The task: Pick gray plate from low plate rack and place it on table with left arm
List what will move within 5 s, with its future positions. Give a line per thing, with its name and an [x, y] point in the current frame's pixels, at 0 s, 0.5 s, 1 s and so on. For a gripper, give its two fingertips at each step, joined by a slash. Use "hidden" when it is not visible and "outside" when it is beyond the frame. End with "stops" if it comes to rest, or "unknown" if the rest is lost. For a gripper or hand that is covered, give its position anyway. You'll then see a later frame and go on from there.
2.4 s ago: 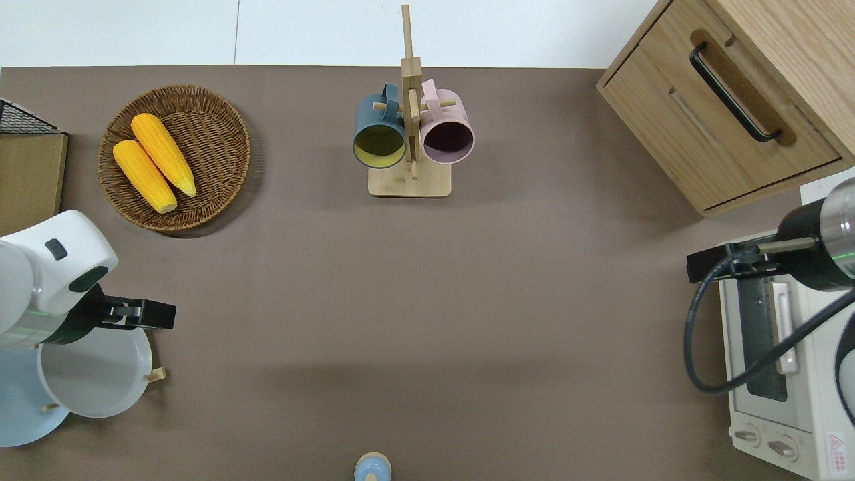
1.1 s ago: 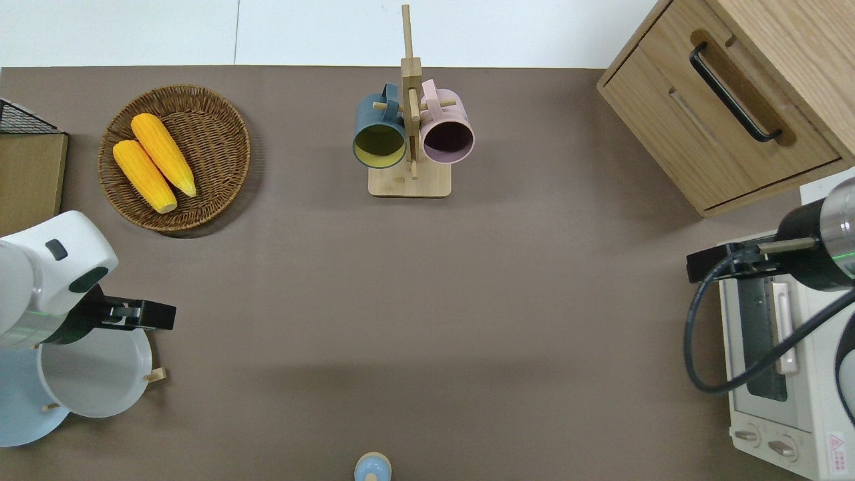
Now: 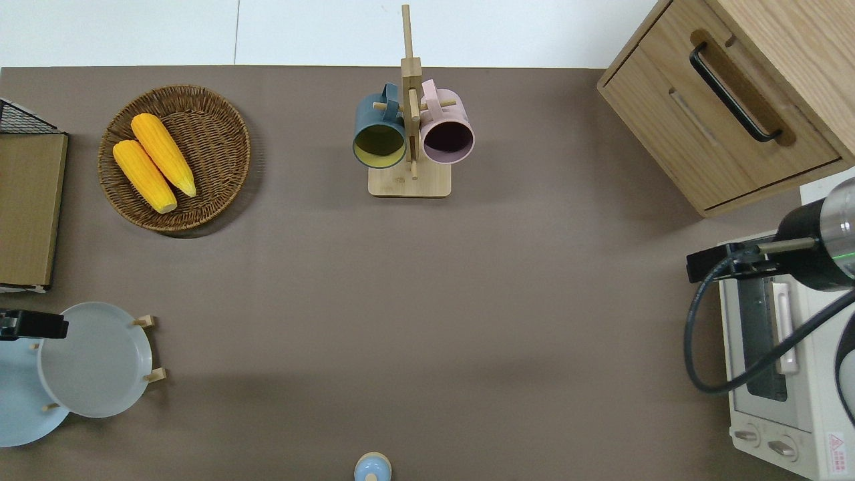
gray plate: [95, 359] [95, 359] [95, 359] [95, 359] [95, 359] [95, 359] [95, 359] [95, 359] [83, 359] [55, 358] [48, 356]
robot's left gripper: [64, 330]/outside [25, 335]/outside [53, 339]/outside [79, 341]/[16, 342] [98, 344]/[38, 345] [100, 345]/[43, 346] [85, 346]/[64, 347] [77, 346]/[71, 346] [75, 344]/[68, 344] [35, 335]/[28, 335] [6, 340]/outside

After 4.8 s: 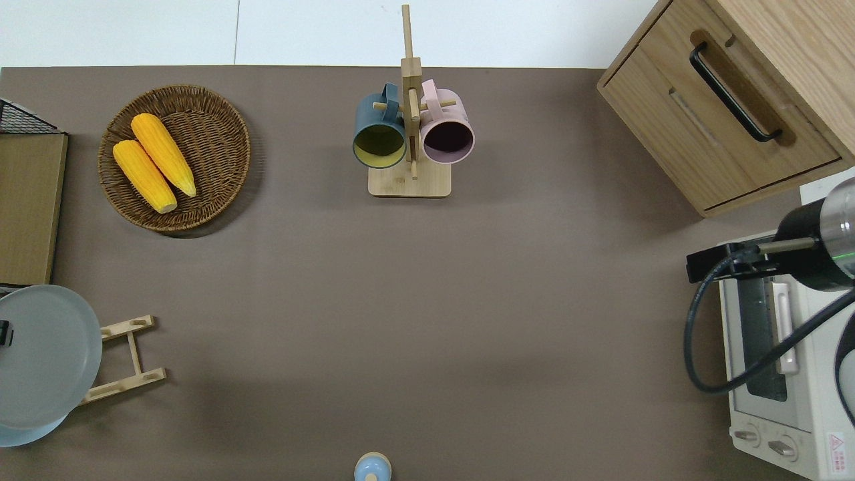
gray plate: [37, 357] [63, 355] [90, 354] [141, 352] [189, 356] [237, 354] [256, 360] [265, 362] [268, 361] [272, 362] [275, 362]
robot's left gripper: [11, 339]/[2, 339] [22, 340]/[14, 340] [66, 337]/[58, 338] [117, 336]/[111, 337] [169, 341]/[163, 342] [217, 339]/[213, 340] [238, 348]/[233, 348] [249, 349]/[244, 350] [249, 348]/[244, 348] [261, 342]/[228, 345] [254, 335]/[213, 336]

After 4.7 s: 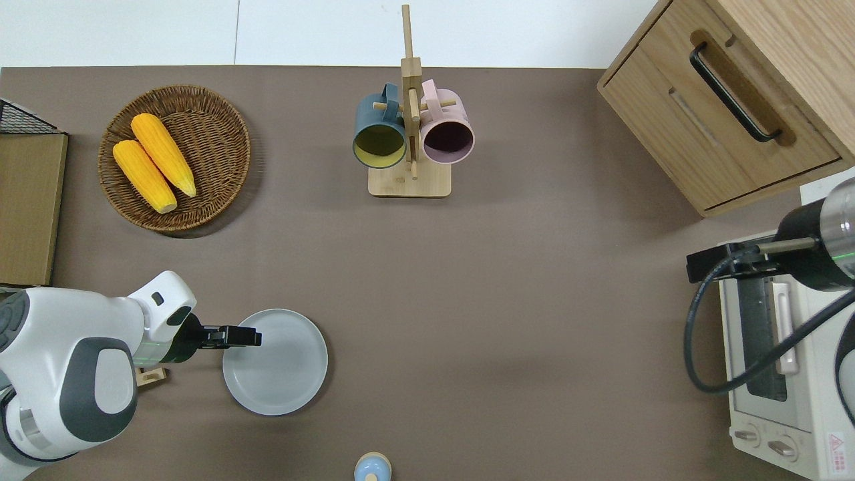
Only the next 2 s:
robot's left gripper: [259, 340]/[218, 342] [241, 325]/[196, 323] [212, 304]/[161, 296] [184, 290]/[128, 280] [146, 307]/[82, 292]

